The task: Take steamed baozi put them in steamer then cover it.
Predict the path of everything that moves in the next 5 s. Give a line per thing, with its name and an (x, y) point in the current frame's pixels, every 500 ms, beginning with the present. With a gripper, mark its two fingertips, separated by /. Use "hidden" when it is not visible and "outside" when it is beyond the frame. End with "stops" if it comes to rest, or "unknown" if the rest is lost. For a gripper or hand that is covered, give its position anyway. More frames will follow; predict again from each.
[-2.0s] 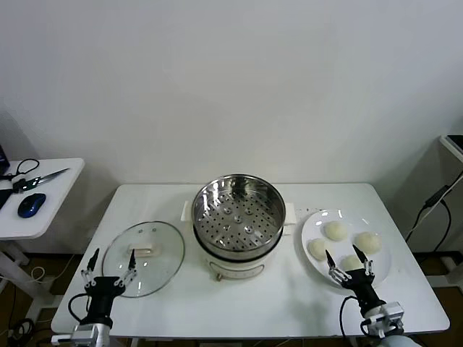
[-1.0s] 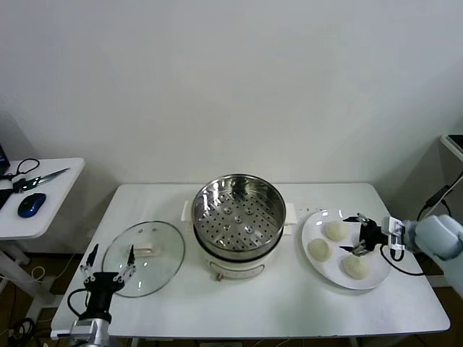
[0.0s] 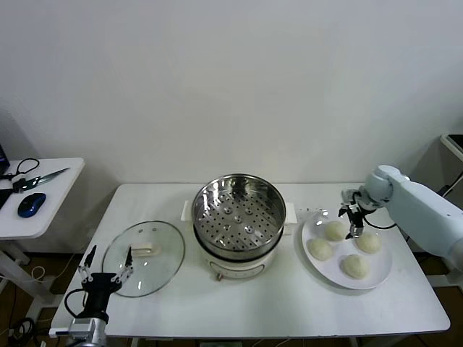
white baozi: (336, 231) (335, 231) (334, 230) (326, 202) (286, 159) (262, 179) (239, 198) stops
robot's left gripper: (95, 245)/(130, 246) (95, 246)/(130, 247) (94, 247)/(129, 248) (95, 250)/(129, 251) (98, 252)/(132, 254) (98, 252)/(132, 253) (96, 253)/(131, 255) (97, 254)/(131, 256) (99, 253)/(134, 255) stops
robot's right gripper: (339, 219)/(346, 242) (335, 222)/(342, 244) (335, 223)/(341, 241) (317, 184)/(329, 201) (265, 154)/(287, 165) (232, 179)/(255, 181) (229, 200)/(251, 200) (228, 197)/(254, 197) (255, 166)/(280, 178) (314, 194)/(327, 219) (323, 233)/(330, 258)

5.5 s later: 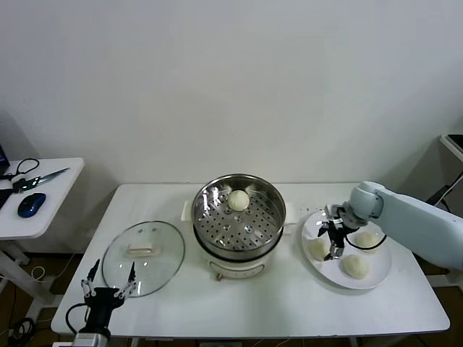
white baozi: (320, 249) (319, 247) (321, 205) (279, 166) (230, 188) (218, 213) (218, 218) stops
robot's right gripper: (321, 238)/(326, 262) (321, 240)/(325, 260) (321, 191)/(325, 211) (269, 158)/(271, 179) (227, 186)/(230, 208) (219, 207)/(222, 229) (221, 203)/(225, 228) (276, 189)/(284, 214) (327, 228)/(337, 254) (352, 250)/(362, 276) (353, 255)/(363, 280)

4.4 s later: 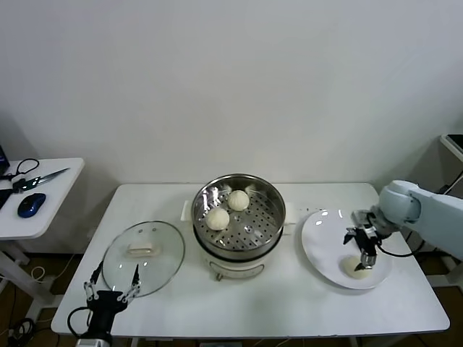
white baozi: (355, 266) (355, 266) (353, 264) (339, 220) (286, 210) (249, 216) (241, 236) stops
robot's left gripper: (103, 260)/(138, 263) (103, 263)/(138, 266) (103, 264)/(138, 268) (103, 266)/(138, 269) (103, 267)/(138, 271) (103, 268)/(138, 270) (100, 272)/(135, 274) (100, 272)/(135, 274) (100, 271)/(135, 273) (97, 272)/(132, 273) (97, 276)/(132, 277)
robot's right gripper: (349, 247)/(358, 274) (353, 254)/(363, 280) (352, 255)/(361, 275) (329, 206)/(345, 224) (269, 182)/(292, 191) (235, 221)/(259, 220) (229, 242)/(255, 238) (229, 222)/(258, 221) (279, 182)/(302, 202) (339, 210)/(351, 235) (365, 224)/(373, 248)

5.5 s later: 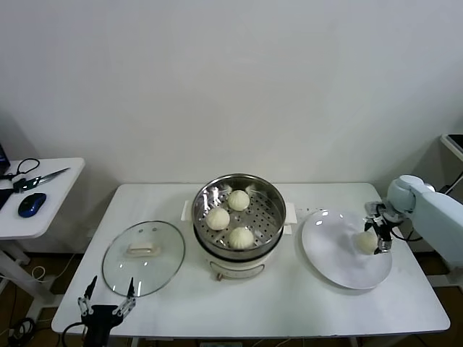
white baozi: (368, 242) (368, 242) (356, 221) (299, 198) (255, 183) (258, 207) (260, 214) stops
robot's left gripper: (97, 275)/(132, 276) (97, 277)/(133, 278) (102, 274)/(137, 275) (112, 266)/(146, 269) (115, 263)/(149, 266) (115, 261)/(148, 264) (115, 260)/(148, 264) (114, 260)/(148, 263) (111, 256)/(145, 260) (106, 245)/(139, 253) (124, 237)/(147, 253)
robot's right gripper: (368, 232)/(376, 256) (368, 235)/(375, 255) (354, 213)/(359, 231) (297, 163)/(300, 183) (254, 179)/(256, 199) (261, 201)/(264, 221) (263, 204)/(267, 227) (266, 184)/(269, 208) (269, 166)/(267, 193) (286, 151)/(271, 174) (325, 165)/(302, 180)

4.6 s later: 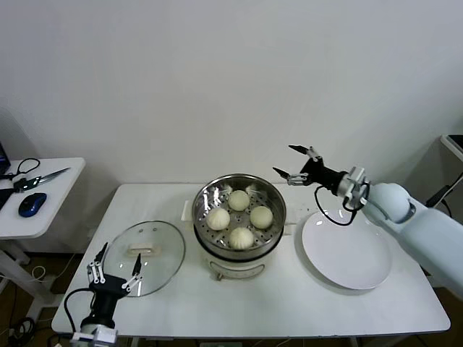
glass lid with white handle: (143, 259) (143, 259) (143, 259) (143, 259) (143, 259) (138, 257) (139, 251) (149, 236) (160, 221) (184, 211) (231, 209)
robot's left gripper: (107, 243)/(140, 253) (131, 236)/(150, 255) (145, 238)/(148, 257) (144, 232)/(145, 250) (142, 223)/(143, 241) (144, 228)/(146, 238) (134, 228)/(134, 230) (112, 214)/(112, 216) (124, 189)/(125, 191) (185, 180)/(185, 182) (232, 179)/(233, 181)
robot's right gripper: (292, 150)/(276, 172) (334, 171)/(310, 185) (364, 203)/(337, 213) (376, 214)/(347, 222) (377, 221)/(349, 229) (379, 221)/(350, 229) (380, 218)/(351, 226) (382, 213)/(354, 222) (379, 211)/(351, 220) (378, 214)/(350, 223) (380, 217)/(352, 226)

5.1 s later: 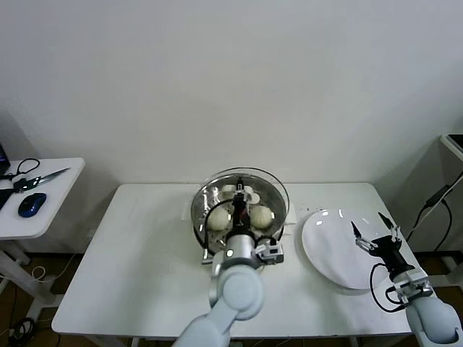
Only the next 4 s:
robot's left gripper: (238, 178)/(238, 181) (246, 182)/(246, 184) (241, 183)/(242, 185) (240, 183)/(240, 185) (242, 185)/(242, 187) (241, 183)/(241, 190) (232, 180)/(235, 200) (206, 179)/(215, 200) (152, 194)/(178, 211)

